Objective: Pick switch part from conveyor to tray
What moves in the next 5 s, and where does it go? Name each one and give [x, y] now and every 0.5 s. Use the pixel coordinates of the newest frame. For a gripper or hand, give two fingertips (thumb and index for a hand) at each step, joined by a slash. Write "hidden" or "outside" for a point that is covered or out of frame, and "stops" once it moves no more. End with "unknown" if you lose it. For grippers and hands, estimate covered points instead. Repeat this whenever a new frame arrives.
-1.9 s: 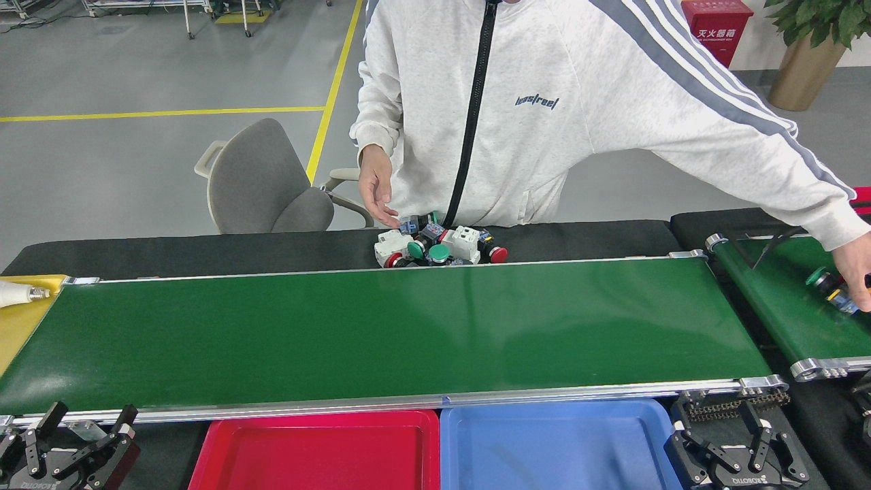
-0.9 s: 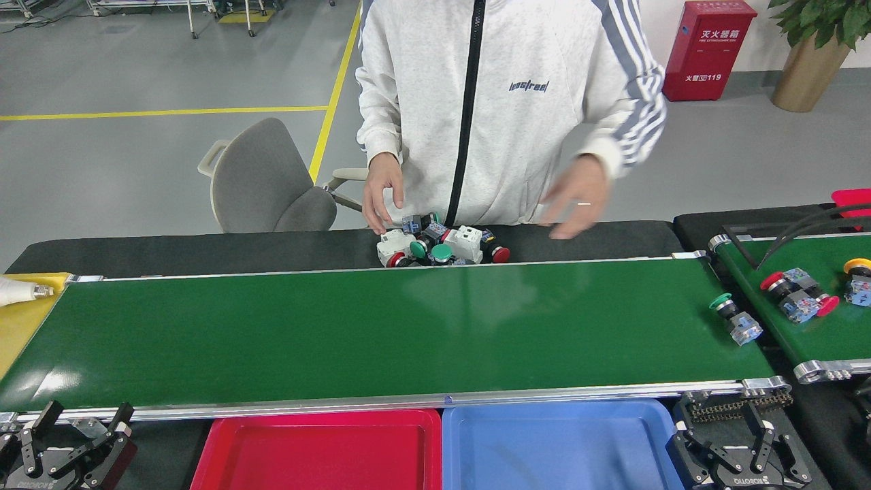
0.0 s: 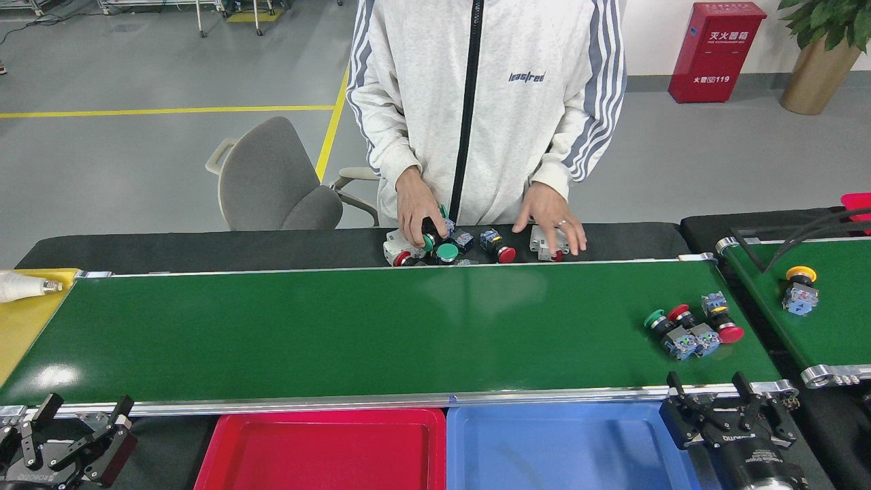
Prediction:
green push-button switch: [670, 335] [639, 335] [613, 334] [583, 325] [541, 327] [392, 457] hidden hidden hidden hidden hidden
red push-button switch: [694, 331] [663, 326] [636, 325] [607, 320] [563, 319] [418, 427] [398, 440] [401, 438] stops
red push-button switch: [721, 317] [695, 318] [670, 318] [642, 309] [609, 304] [581, 305] [546, 304] [521, 305] [498, 305] [478, 303] [446, 302]
yellow push-button switch: [800, 290] [752, 308] [710, 301] [685, 304] [656, 305] [628, 306] [591, 305] [565, 306] [539, 308] [513, 309] [461, 327]
red push-button switch: [498, 246] [550, 230] [849, 291] [827, 297] [784, 297] [702, 323] [653, 328] [626, 330] [602, 333] [581, 335] [545, 335]
white circuit breaker: [548, 242] [546, 244] [546, 244] [656, 220] [835, 271] [854, 293] [812, 290] [778, 303] [749, 316] [733, 326] [700, 326]
red push-button switch: [453, 238] [456, 241] [457, 242] [461, 241] [460, 241] [461, 240] [454, 238] [491, 231] [540, 221] [610, 203] hidden
red push-button switch: hidden hidden hidden [450, 249] [446, 249] [447, 248] [449, 248] [493, 246] [549, 240] [624, 221] hidden
green push-button switch: [429, 237] [433, 236] [438, 216] [438, 207] [433, 204] [396, 208] [375, 202] [392, 200] [409, 198] [415, 196] [423, 198]
green push-button switch: [437, 220] [441, 222] [436, 224] [439, 216] [436, 213] [408, 212] [387, 207] [401, 208] [414, 208] [421, 206] [427, 207]
hand on the left: [445, 234]/[421, 246] [448, 237]/[428, 253] [434, 236]/[425, 253] [448, 212]/[441, 236] [449, 200]/[445, 229] [413, 213]/[409, 236] [391, 206]/[387, 228] [409, 202]/[406, 227] [427, 200]/[424, 226] [433, 198]/[430, 224] [440, 197]/[436, 227]
hand on the right: [516, 229]/[554, 256] [553, 222]/[563, 246] [845, 285]/[862, 281] [734, 232]/[780, 242] [826, 267]/[842, 267] [548, 232]/[556, 244] [444, 240]/[456, 257] [484, 229]/[494, 252] [537, 215]/[549, 244] [598, 195]/[622, 230] [831, 292]/[844, 294]
robot's left gripper: [62, 396]/[128, 399] [62, 387]/[128, 390] [62, 387]/[128, 391] [65, 386]/[131, 390] [64, 385]/[129, 389] [66, 385]/[132, 388] [62, 385]/[128, 388] [65, 385]/[131, 388] [64, 376]/[131, 380] [65, 372]/[131, 377] [57, 372]/[124, 375]
robot's right gripper: [734, 376]/[673, 376] [675, 351]/[619, 356] [670, 338]/[615, 343] [615, 318]/[577, 322] [553, 320]/[545, 323] [414, 392]/[374, 445] [606, 415]/[546, 418] [599, 331]/[542, 335] [571, 315]/[519, 323] [513, 311]/[508, 312] [463, 336]/[418, 357]

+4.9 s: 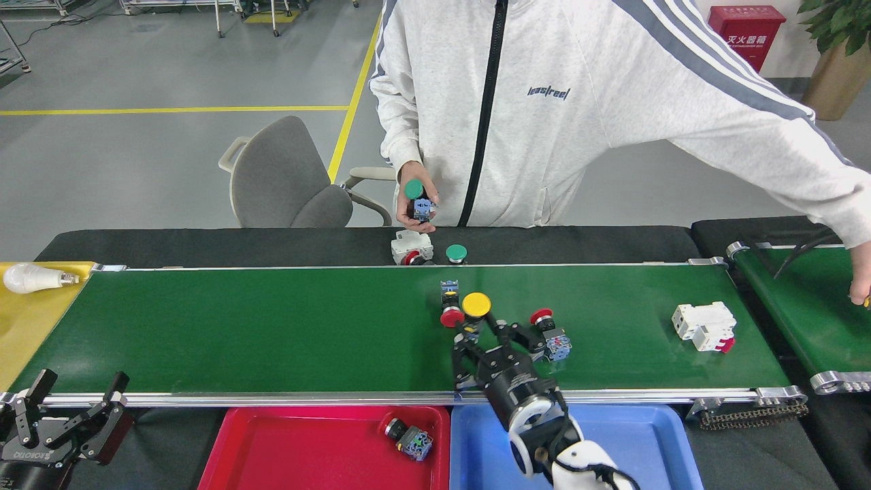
red push-button switch: [407, 436] [396, 438] [389, 439] [389, 438] [391, 438] [389, 439] [392, 441] [399, 440] [400, 438] [402, 437] [407, 435]
red push-button switch: [450, 302] [409, 305] [372, 307] [342, 309] [316, 309] [295, 341] [287, 418] [292, 465] [293, 463] [295, 461] [300, 457]
yellow push-button switch: [472, 316] [366, 424] [309, 483] [310, 483] [310, 481] [309, 482] [310, 485] [316, 484] [317, 483] [319, 481] [324, 477]
red push-button switch: [550, 335] [507, 334] [468, 333] [438, 334] [410, 335] [379, 338] [351, 340] [331, 340] [305, 340] [278, 338] [271, 343]
white circuit breaker: [705, 327] [660, 320] [620, 317] [590, 318] [565, 317] [562, 363] [593, 437] [619, 453] [622, 456] stops
white circuit breaker: [411, 246] [397, 247] [387, 248] [386, 249] [392, 248] [401, 242] [413, 237] [422, 239] [425, 241] [474, 221] [674, 208]
red push-button switch: hidden hidden [744, 306] [686, 324] [662, 326] [633, 328] [609, 332] [590, 336] [564, 336] [542, 326] [525, 315]
red push-button switch: hidden hidden [787, 286] [728, 291] [673, 301] [644, 302] [622, 306] [605, 311] [581, 312] [559, 307] [542, 301]
green push-button switch: hidden hidden [799, 272] [766, 274] [741, 285] [713, 301] [696, 312] [680, 317] [655, 319] [628, 320] [604, 323]
green push-button switch: [419, 199] [454, 192] [627, 207] [829, 255] [813, 288] [767, 292] [731, 302] [715, 314] [690, 317] [663, 318] [640, 321]
green push-button switch: [423, 208] [459, 198] [632, 206] [841, 245] [837, 276] [800, 277] [767, 286] [741, 299] [712, 303] [684, 304] [662, 307]
green push-button switch: [456, 255] [442, 255] [432, 256] [430, 256] [441, 256] [463, 255] [479, 252] [617, 252] [820, 268] [819, 291] [773, 295]
red push-button switch: [415, 259] [401, 260] [391, 261] [388, 261] [406, 255] [442, 248] [473, 246] [635, 246] [835, 269] [792, 310] [741, 327]
hand on the left: [437, 200]/[433, 227] [465, 169]/[461, 225] [433, 178]/[436, 226] [389, 226]/[385, 245] [419, 252]/[396, 266] [422, 241]/[405, 258] [424, 222]/[411, 252] [432, 224]/[421, 256] [436, 226]/[423, 258] [471, 189]/[467, 220] [492, 179]/[494, 206]
hand on the right: [857, 301]/[870, 299] [607, 215]/[609, 245] [612, 200]/[634, 223] [761, 239]/[807, 240] [597, 238]/[618, 249] [455, 238]/[461, 254] [465, 239]/[477, 260] [615, 249]/[642, 255] [824, 269]/[866, 258] [698, 234]/[706, 246] [676, 201]/[667, 219]
robot's left gripper: [57, 373]/[124, 376] [117, 371]/[177, 384] [277, 344]/[331, 362] [305, 322]/[356, 331] [307, 307]/[340, 310] [302, 318]/[304, 318] [259, 429]/[302, 467] [162, 416]/[222, 424] [238, 345]/[294, 361] [249, 344]/[300, 354] [272, 336]/[280, 337]
robot's right gripper: [464, 327]/[449, 334] [444, 384]/[389, 414] [583, 392]/[524, 392] [615, 333]/[558, 328] [568, 315]/[559, 315] [562, 338]/[560, 338] [660, 450]/[595, 454] [628, 389]/[567, 390] [598, 340]/[541, 339] [577, 312]/[524, 312] [540, 307]/[531, 308]

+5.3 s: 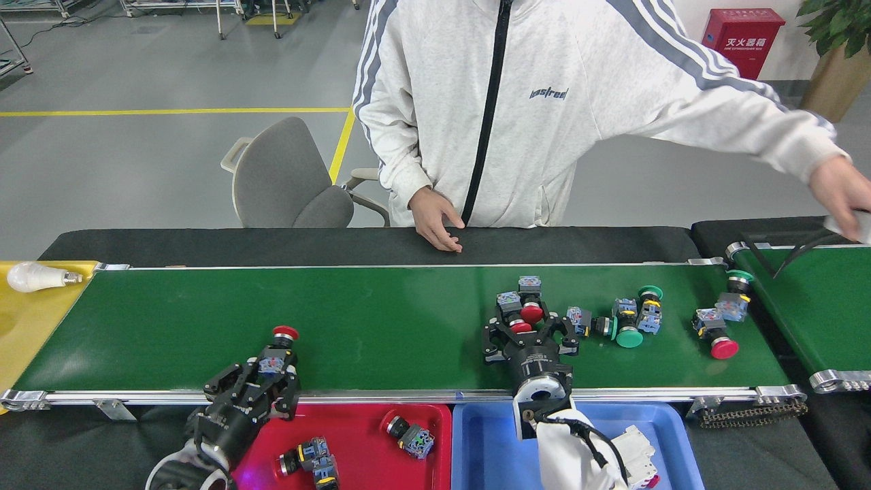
red push-button switch: [408, 434] [408, 436] [400, 437] [398, 438] [409, 436] [425, 432] [423, 432] [412, 430] [411, 432] [393, 438] [367, 444]
red push-button switch: [301, 456] [300, 458] [294, 463] [292, 464] [302, 457] [320, 446] [318, 448] [306, 455] [304, 455] [285, 467] [256, 483]
yellow push-button switch: [325, 476] [328, 479] [321, 483] [319, 484] [329, 480] [346, 472] [345, 474] [336, 480] [330, 480] [328, 480] hidden
white circuit breaker: [629, 459] [627, 462] [620, 460] [619, 459] [630, 463] [645, 470] [643, 469] [631, 464] [631, 464] [611, 452] [580, 435]
white circuit breaker: [852, 226] [855, 299] [818, 310] [769, 315] [737, 336] [731, 347] [697, 347] [649, 340] [617, 338] [563, 334] [495, 329]
red push-button switch: [513, 314] [403, 429] [373, 467] [371, 468] [382, 465] [399, 460] [398, 461] [391, 465] [389, 466] [370, 471] [342, 476]
red push-button switch: [531, 299] [401, 453] hidden hidden hidden hidden hidden hidden hidden hidden hidden
green push-button switch: [591, 324] [563, 325] [524, 324] [494, 324] [477, 321] [462, 312] [419, 354] [343, 459] [343, 461] [339, 454] [304, 462]
green push-button switch: [626, 323] [599, 324] [562, 322] [531, 322] [515, 322] [502, 319] [453, 344] [379, 446] [382, 454] [376, 461] [350, 466]
green push-button switch: [649, 309] [623, 311] [586, 309] [556, 308] [543, 306] [536, 298] [505, 297] [462, 297] [433, 297] [382, 301] [314, 311]
green push-button switch: [735, 295] [695, 294] [653, 290] [624, 289] [614, 292] [608, 298] [577, 297] [532, 294] [504, 294] [453, 294] [387, 298]
red push-button switch: [714, 332] [689, 335] [650, 333] [619, 332] [605, 335] [595, 340] [562, 341] [517, 337] [485, 336] [433, 339] [367, 345]
hand on the left: [463, 225]/[460, 249] [456, 238]/[453, 258] [421, 234]/[418, 241] [378, 223]/[371, 229] [380, 223]/[372, 229] outside outside outside outside outside outside
hand on the right: [853, 237]/[870, 231] [670, 221]/[678, 230] [536, 236]/[540, 247] [525, 234]/[527, 246] outside outside outside outside outside [455, 162]/[455, 177] [452, 220]/[460, 231]
robot's left gripper: [282, 358]/[295, 362] [216, 416]/[267, 443] [82, 407]/[150, 407] [87, 388]/[155, 388] [121, 381]/[185, 385] [220, 338]/[275, 359] [212, 340]/[267, 359] [214, 341]/[269, 363] [214, 347]/[268, 368] [213, 347]/[268, 368] [217, 354]/[268, 373]
robot's right gripper: [518, 309]/[517, 309] [421, 425]/[370, 471] [548, 410]/[488, 425] [595, 362]/[535, 367] [530, 323]/[477, 335] [489, 310]/[485, 311] [449, 340]/[448, 340] [415, 405]/[365, 452] [422, 398]/[372, 442] [487, 342]/[431, 369] [592, 382]/[533, 390]

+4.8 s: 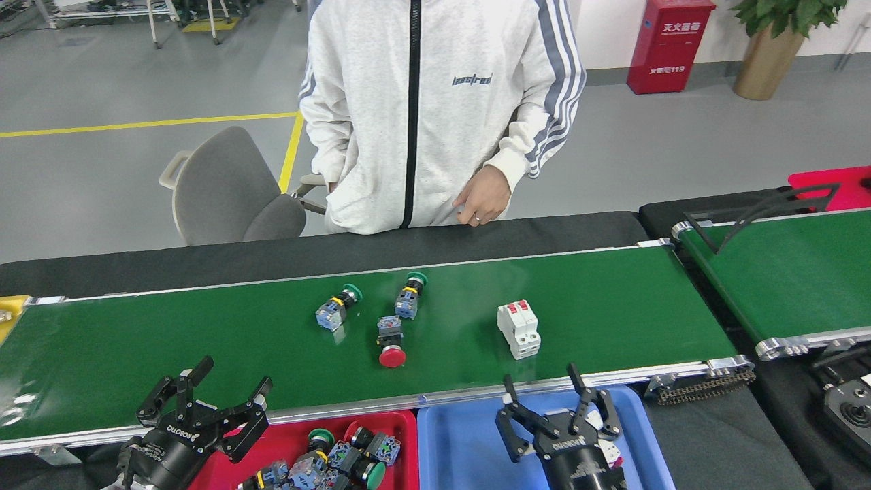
red push-button switch: [374, 442] [358, 445] [361, 444] [363, 444] [369, 445] [372, 445] [372, 445] [372, 445] [370, 445] [376, 444] [404, 440]
red push-button switch: [263, 480] [248, 487] [252, 485] [254, 485] [258, 485] [260, 485] [260, 485] [260, 485] [259, 485] [264, 482] [299, 468]
white circuit breaker: [589, 438] [569, 432] [571, 433] [574, 434] [581, 437] [584, 438] [584, 438] [584, 438] [582, 438] [587, 440] [615, 461]
white circuit breaker: [519, 329] [465, 328] [436, 333] [438, 328] [475, 416] [493, 464] [494, 470] [494, 470] [491, 470] [497, 468] [523, 472]
red push-button switch: [348, 475] [333, 478] [336, 478] [339, 478] [344, 479] [346, 479] [346, 479] [346, 479] [344, 479] [350, 478] [369, 479]
green push-button switch: [312, 459] [295, 465] [299, 463] [302, 463] [307, 463] [309, 463] [309, 463] [309, 463] [308, 463] [312, 461] [342, 451]
green push-button switch: [357, 464] [342, 468] [344, 467] [347, 466] [353, 466] [355, 467] [355, 467] [355, 467] [353, 467] [358, 464] [385, 459]
green push-button switch: [338, 306] [284, 317] [258, 320] [250, 324] [244, 416] [236, 455] [233, 452] [233, 452] [231, 452] [237, 448] [271, 430]
green push-button switch: [410, 295] [357, 301] [331, 305] [308, 308] [286, 310] [261, 313] [231, 318] [203, 320] [167, 325] [148, 324] [167, 302]
red push-button switch: [391, 342] [337, 349] [308, 352] [282, 357] [262, 366] [236, 373] [203, 378] [172, 381] [120, 384] [135, 381] [245, 486]
smartphone: hidden [252, 163] [295, 146] [310, 143] [322, 143] [328, 143] [329, 143] [338, 144] [339, 152] [344, 152] [396, 150]
hand on the left: outside [234, 147]/[214, 155] [319, 130]/[337, 151] [328, 127]/[351, 148] [335, 128]/[364, 147] [339, 129]/[370, 147] [335, 131]/[370, 146] [331, 135]/[370, 147] [324, 141]/[370, 159] [331, 142]/[377, 158] [393, 134]/[426, 154]
hand on the right: [455, 206]/[461, 220] [449, 238]/[457, 245] [454, 241]/[463, 246] [457, 241]/[464, 246] [467, 241]/[474, 246] [471, 241]/[479, 246] [471, 241]/[479, 246] [471, 241]/[479, 246] [468, 241]/[476, 246] [474, 241]/[482, 246] [514, 246]/[524, 250]
robot's left gripper: [213, 365]/[267, 385] [224, 321]/[273, 334] [237, 321]/[268, 326] [258, 335]/[259, 335] [217, 443]/[263, 477] [107, 470]/[169, 479] [65, 463]/[135, 456] [122, 393]/[185, 392] [91, 378]/[140, 371] [148, 381]/[158, 382] [188, 427]/[238, 454]
robot's right gripper: [576, 375]/[517, 385] [519, 334]/[464, 351] [425, 332]/[420, 334] [451, 328]/[450, 329] [540, 405]/[495, 445] [613, 382]/[556, 395] [641, 405]/[581, 412] [643, 397]/[583, 405] [641, 391]/[581, 400] [641, 391]/[581, 400] [665, 387]/[603, 392]

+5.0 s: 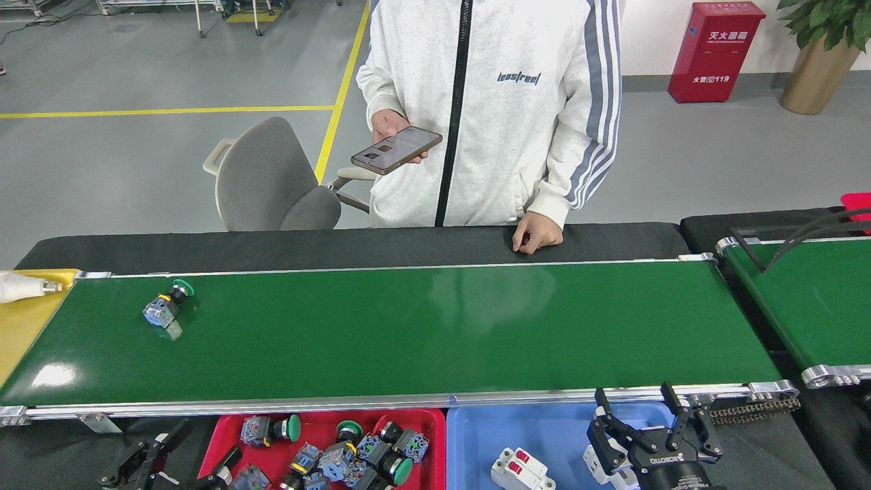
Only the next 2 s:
green push-button switch: [167, 302] [140, 303] [114, 304] [85, 306] [40, 317]
smartphone: [396, 150] [402, 159] [402, 160] [400, 160] [376, 158]
hand on the left: [393, 133]/[426, 154] [380, 149]/[434, 162] [388, 144]/[433, 165] [383, 147]/[435, 161] [358, 146]/[411, 160]
robot's left gripper: [188, 427]/[237, 454] [128, 426]/[188, 429] [97, 430]/[160, 428] [65, 411]/[132, 408] outside/[59, 404]
robot's right gripper: [664, 387]/[603, 392] [667, 389]/[606, 394] [668, 389]/[606, 394] [685, 383]/[622, 386] [685, 382]/[622, 385]

